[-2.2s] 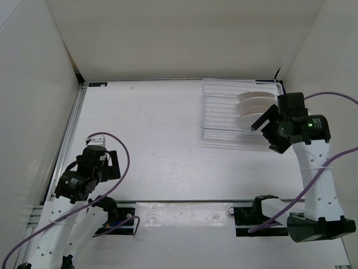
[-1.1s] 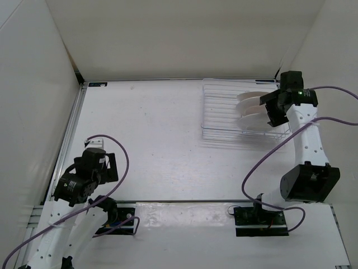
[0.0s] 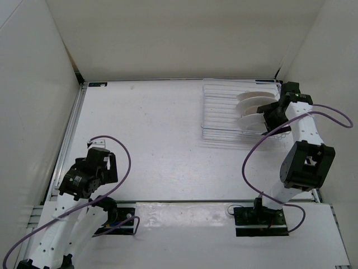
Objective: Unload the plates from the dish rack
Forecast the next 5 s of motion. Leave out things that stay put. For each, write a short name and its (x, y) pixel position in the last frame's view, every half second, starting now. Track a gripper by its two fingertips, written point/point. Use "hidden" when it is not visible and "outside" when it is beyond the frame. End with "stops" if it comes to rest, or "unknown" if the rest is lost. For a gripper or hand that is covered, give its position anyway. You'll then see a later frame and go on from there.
white wire dish rack: (244, 112) (239, 112) (234, 105) (231, 98) stops
orange sunburst plate: (256, 122) (256, 124) (256, 113) (256, 101) (253, 103) (241, 116) (224, 127) (215, 122) (204, 120) (188, 123) (166, 143)
orange sunburst plate: (257, 108) (256, 108) (250, 98) (244, 89) (242, 86) stops
white plate with dark rim: (256, 99) (250, 93) (244, 86) (240, 80) (238, 77) stops
robot's left gripper: (89, 177)/(111, 175) (89, 178)/(111, 175) (89, 178)/(111, 176) (90, 177)/(112, 175) (99, 169)/(120, 167) (157, 127)/(166, 119) (193, 127)/(199, 118) (194, 128)/(200, 119) (179, 130)/(184, 120) (175, 130)/(176, 129) (152, 150)/(153, 149)
robot's right gripper: (257, 118)/(263, 134) (261, 130)/(261, 130) (259, 124)/(259, 126) (262, 105)/(262, 107) (257, 109)/(257, 111) (242, 139)/(243, 140) (227, 134)/(228, 136) (219, 130)/(220, 131) (209, 127)/(210, 128) (195, 129)/(198, 131) (227, 79)/(238, 92)

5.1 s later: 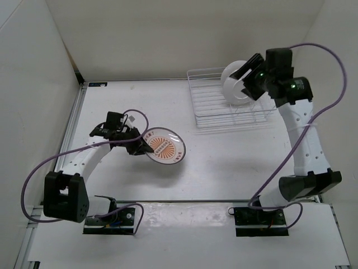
white wire dish rack: (231, 98) (231, 98) (231, 98) (231, 98) (231, 98) (232, 100) (230, 111) (223, 122) (221, 126) stops
orange sunburst plate: (163, 146) (164, 156) (165, 155) (164, 155) stops
orange sunburst plate: (242, 86) (242, 86) (242, 86) (242, 86) (242, 86) (243, 89) (242, 100) (235, 111) (232, 115) (231, 117) (231, 118)
white plate with dark rim: (238, 77) (238, 77) (238, 77) (238, 77) (238, 77) (239, 80) (237, 89) (229, 99) (227, 103) (226, 106) (230, 108)
robot's left gripper: (152, 152)/(153, 151) (147, 167)/(159, 155) (141, 155)/(154, 144) (139, 157)/(153, 145) (139, 154)/(153, 143) (142, 136)/(156, 126) (150, 101)/(161, 93) (183, 94)/(193, 94) (207, 103)/(217, 105) (211, 100)/(222, 101) (223, 108)/(232, 109)
robot's right gripper: (231, 76)/(242, 89) (263, 94)/(271, 109) (257, 107)/(262, 120) (253, 121)/(256, 129) (255, 97)/(259, 109) (249, 117)/(252, 125) (251, 133)/(251, 133) (246, 146)/(246, 146) (243, 147)/(243, 147) (242, 151)/(242, 151) (241, 152)/(241, 152)

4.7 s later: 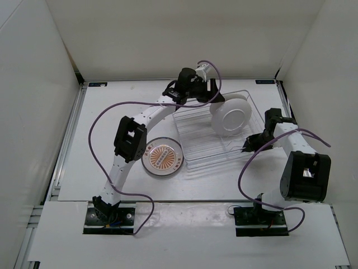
white wire dish rack: (221, 129) (221, 129) (220, 129) (220, 130) (218, 132) (217, 131) (219, 124) (223, 117) stops
orange sunburst plate: (232, 117) (230, 118) (229, 119) (228, 120) (227, 121) (237, 107) (197, 97) (147, 141) (142, 150) (154, 156) (156, 157)
white plate with dark rim: (228, 107) (231, 108) (232, 110) (232, 111) (229, 113) (225, 112) (226, 105) (232, 99) stops
robot's left gripper: (215, 100)/(225, 100) (222, 110)/(230, 110) (221, 107)/(229, 107) (229, 107)/(234, 106) (233, 112)/(234, 112) (239, 96)/(239, 96) (205, 76)/(205, 76) (163, 142)/(164, 143) (159, 150)/(160, 151) (166, 154)/(171, 158) (171, 141)/(187, 154)
robot's right gripper: (242, 151)/(242, 151) (241, 152)/(241, 152) (240, 152)/(240, 152) (239, 152)/(239, 152) (239, 154)/(239, 154) (238, 154)/(238, 154) (237, 146)/(237, 146) (240, 137)/(240, 137) (241, 138)/(241, 138) stops

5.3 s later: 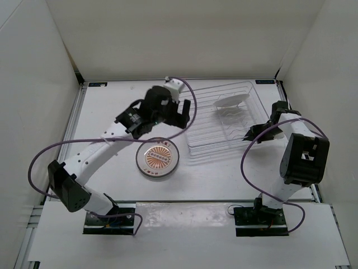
white wire dish rack: (223, 118) (225, 119) (224, 121) (224, 123) (223, 123) (223, 123) (223, 123) (222, 125) (222, 124) (229, 113) (237, 107)
white plate with dark rim: (232, 100) (232, 101) (230, 103) (228, 104) (227, 105) (228, 105) (229, 106) (228, 105) (225, 96) (207, 92) (172, 109)
robot's left gripper: (171, 111)/(189, 119) (207, 100)/(220, 108) (216, 100)/(229, 109) (216, 99)/(224, 104) (226, 99)/(229, 101) (222, 102)/(232, 107) (223, 102)/(231, 106) (227, 100)/(227, 100) (230, 96)/(230, 96) (203, 77)/(203, 77) (180, 112)/(180, 112)
robot's right gripper: (243, 141)/(243, 141) (243, 144)/(243, 144) (243, 144)/(243, 144) (243, 145)/(243, 145) (243, 144)/(243, 144) (243, 144)/(243, 144) (242, 144)/(242, 144) (243, 146)/(243, 146) (242, 149)/(242, 149) (244, 132)/(244, 132) (251, 131)/(251, 131)

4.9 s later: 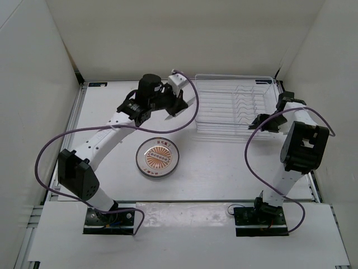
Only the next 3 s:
white plate with dark rim: (179, 108) (156, 111) (149, 118) (147, 121) (149, 123) stops
robot's left gripper: (187, 104)/(187, 104) (169, 109)/(169, 109) (156, 113)/(157, 113) (155, 115)/(162, 120) (150, 115)/(164, 121) (145, 117)/(161, 119) (130, 119)/(149, 121)
robot's right gripper: (249, 129)/(249, 129) (251, 128)/(252, 136) (249, 129)/(252, 146) (253, 138)/(258, 157) (254, 144)/(260, 163) (255, 141)/(262, 160) (260, 139)/(271, 157)

